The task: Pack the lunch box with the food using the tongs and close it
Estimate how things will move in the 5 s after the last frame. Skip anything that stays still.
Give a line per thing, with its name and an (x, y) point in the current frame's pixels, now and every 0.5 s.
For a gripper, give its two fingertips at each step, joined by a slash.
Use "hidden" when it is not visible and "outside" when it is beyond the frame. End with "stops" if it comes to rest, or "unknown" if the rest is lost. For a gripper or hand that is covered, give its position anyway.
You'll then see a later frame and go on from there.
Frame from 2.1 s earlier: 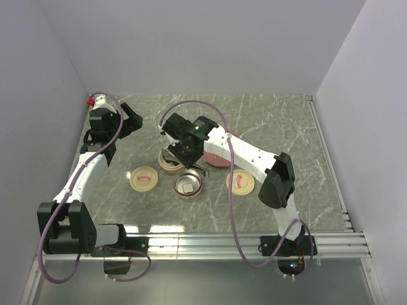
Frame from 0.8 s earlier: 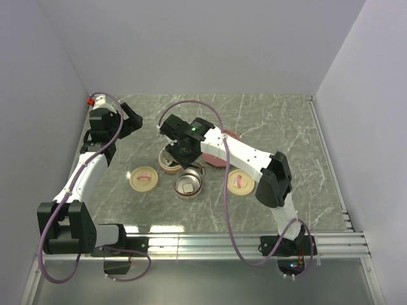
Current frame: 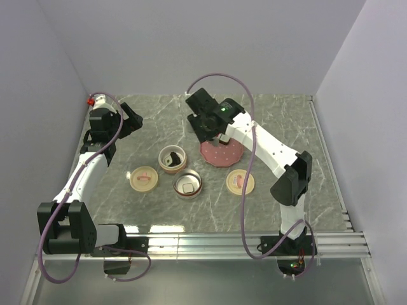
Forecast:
metal tongs: (203, 133) (223, 136) (229, 142) (228, 141) (226, 137) (225, 144) (227, 146) (229, 146) (228, 140) (226, 140) (223, 141)
sushi piece with pale centre: (225, 139) hidden hidden hidden hidden hidden hidden (216, 142) stops
sushi piece with red centre: (216, 137) (216, 137) (216, 137) (216, 137) (216, 137) (216, 137) (211, 138) (205, 140) stops
robot's right gripper: (203, 138)/(212, 134) (229, 139)/(238, 136) (232, 148)/(240, 145) (227, 148)/(236, 145) (224, 145)/(233, 143) (225, 152)/(234, 150) (228, 155)/(230, 155) (230, 151)/(233, 150) (229, 146)/(235, 144) (227, 149)/(234, 146) (223, 147)/(230, 144)

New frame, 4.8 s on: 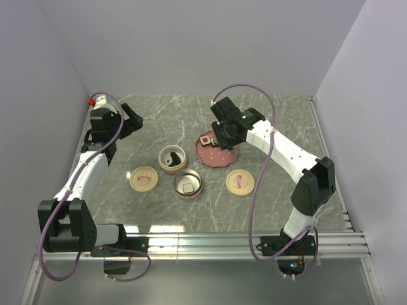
metal tongs: (224, 141) (222, 142) (220, 143) (220, 146) (221, 144) (220, 146) (210, 169) (206, 180) (201, 181) (199, 173) (203, 158)
sushi piece with pale centre: (216, 142) (216, 142) hidden hidden hidden hidden (189, 178) (188, 179) (187, 181) stops
robot's right gripper: (224, 147)/(231, 144) (222, 149)/(229, 146) (220, 151)/(227, 147) (221, 155)/(227, 152) (226, 151)/(231, 149) (221, 152)/(226, 149) (208, 177)/(212, 173) (209, 183)/(213, 178) (204, 184)/(209, 178) (200, 178)/(206, 172) (203, 162)/(210, 156)

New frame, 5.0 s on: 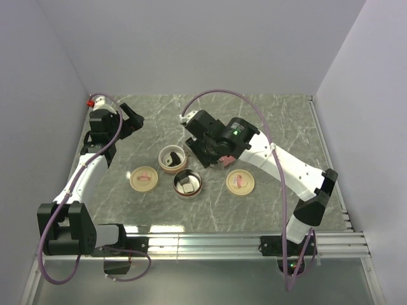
metal tongs: (203, 156) (220, 134) (215, 137) (213, 141) (214, 146) (214, 148) (214, 140) (195, 140) (200, 160) (207, 177) (209, 186)
sushi piece with red centre: hidden (206, 140) (206, 140) (206, 140) (206, 140) (205, 139) (204, 133) (181, 133) (183, 153) (188, 172) (192, 183)
robot's right gripper: (204, 160)/(212, 154) (218, 137)/(226, 133) (214, 140)/(222, 136) (214, 147)/(221, 143) (214, 150)/(221, 146) (217, 151)/(221, 148) (216, 140)/(220, 138) (198, 142)/(202, 139) (204, 161)/(208, 157) (213, 182)/(217, 178) (213, 190)/(216, 185)

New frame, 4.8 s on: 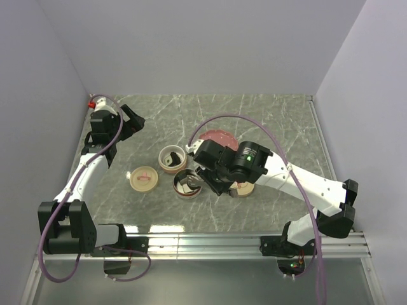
metal tongs: (211, 186) (206, 186) (205, 186) (203, 186) (202, 184) (202, 178) (213, 158) (244, 138) (264, 136) (265, 140) (263, 147)
robot's right gripper: (214, 189)/(218, 184) (209, 189)/(213, 185) (208, 189)/(212, 185) (208, 189)/(213, 183) (207, 189)/(213, 182) (203, 180)/(210, 173) (212, 158)/(220, 153) (239, 140)/(247, 138) (263, 141)/(271, 140) (262, 146)/(270, 145) (259, 157)/(267, 157)

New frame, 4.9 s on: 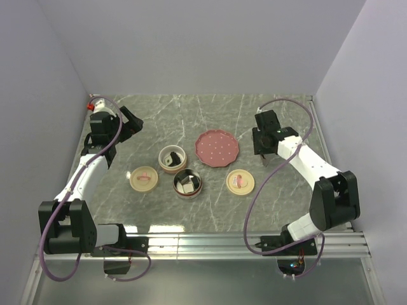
metal tongs: (263, 145) (264, 152) (265, 160) stops
cream lid with pink handle and label: (240, 182) (240, 182) (240, 182) (240, 182) (240, 182) (240, 182) (240, 182) (240, 182) (240, 182) (240, 182) (234, 172)
robot's right gripper: (259, 151)/(267, 151) (260, 167)/(267, 167) (262, 167)/(270, 166) (261, 166)/(273, 165) (263, 161)/(276, 161) (255, 143)/(267, 144) (230, 161)/(240, 160) (232, 175)/(240, 173) (235, 182)/(241, 181) (238, 181)/(238, 181) (234, 169)/(234, 169)

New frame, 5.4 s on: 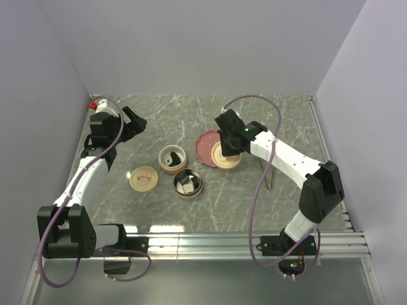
cream lid with pink handle and label: (226, 154) (207, 157) (194, 172) (189, 179) (188, 180) (188, 181) (188, 182) (187, 182) (187, 183) (193, 187) (207, 185)
round steel-lined lunch container: (188, 184) (188, 184) (188, 184) (188, 184) (188, 184) (188, 184) (188, 184) (187, 185) (187, 186) (193, 189) (207, 187)
robot's right gripper: (227, 154)/(227, 154) (204, 158)/(205, 158) (194, 170)/(194, 170) (190, 177)/(190, 177) (189, 179)/(189, 179) (188, 180)/(188, 180) (189, 180)/(189, 180) (188, 181)/(188, 181) (188, 182)/(188, 182) (194, 184)/(194, 184) (213, 181)/(213, 181)

